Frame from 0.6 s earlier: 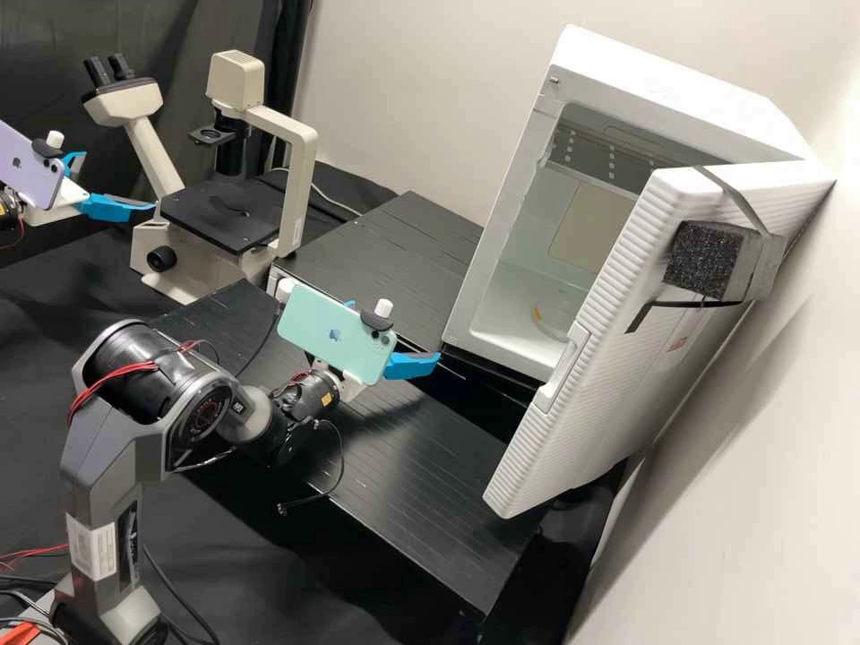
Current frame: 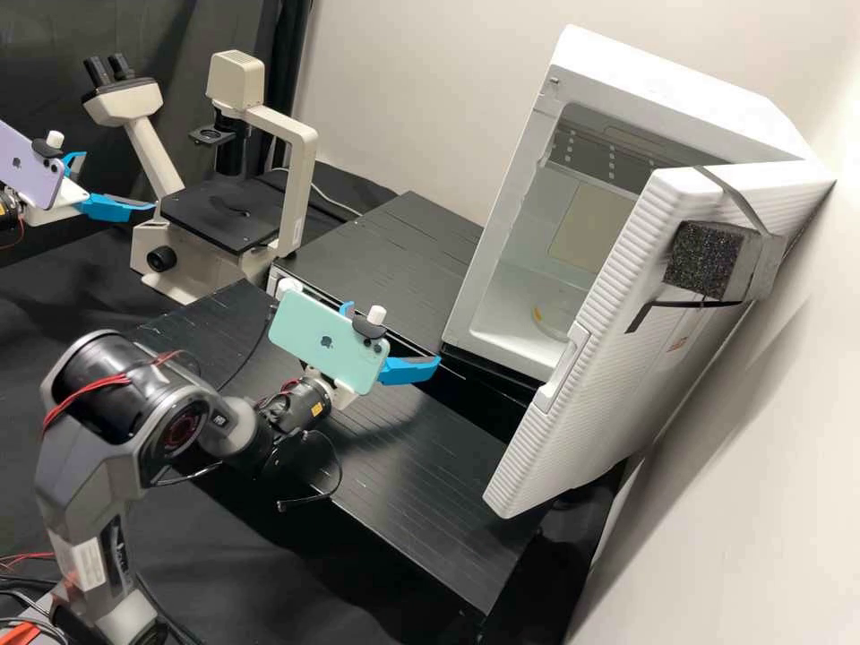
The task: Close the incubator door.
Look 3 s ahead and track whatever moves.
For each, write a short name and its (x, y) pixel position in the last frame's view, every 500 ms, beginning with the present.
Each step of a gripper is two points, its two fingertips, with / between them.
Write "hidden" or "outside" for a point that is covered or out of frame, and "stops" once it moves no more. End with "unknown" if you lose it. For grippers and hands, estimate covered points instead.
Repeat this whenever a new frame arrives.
white ribbed incubator door: (650, 329) (650, 329) (650, 329) (654, 331) (666, 333) (642, 306) (619, 261)
right gripper: (353, 302)/(441, 359) (410, 327)/(494, 416) (465, 352)/(544, 467) (509, 377)/(578, 496) (532, 376)/(589, 511) (493, 336)/(552, 468) (360, 249)/(461, 317)

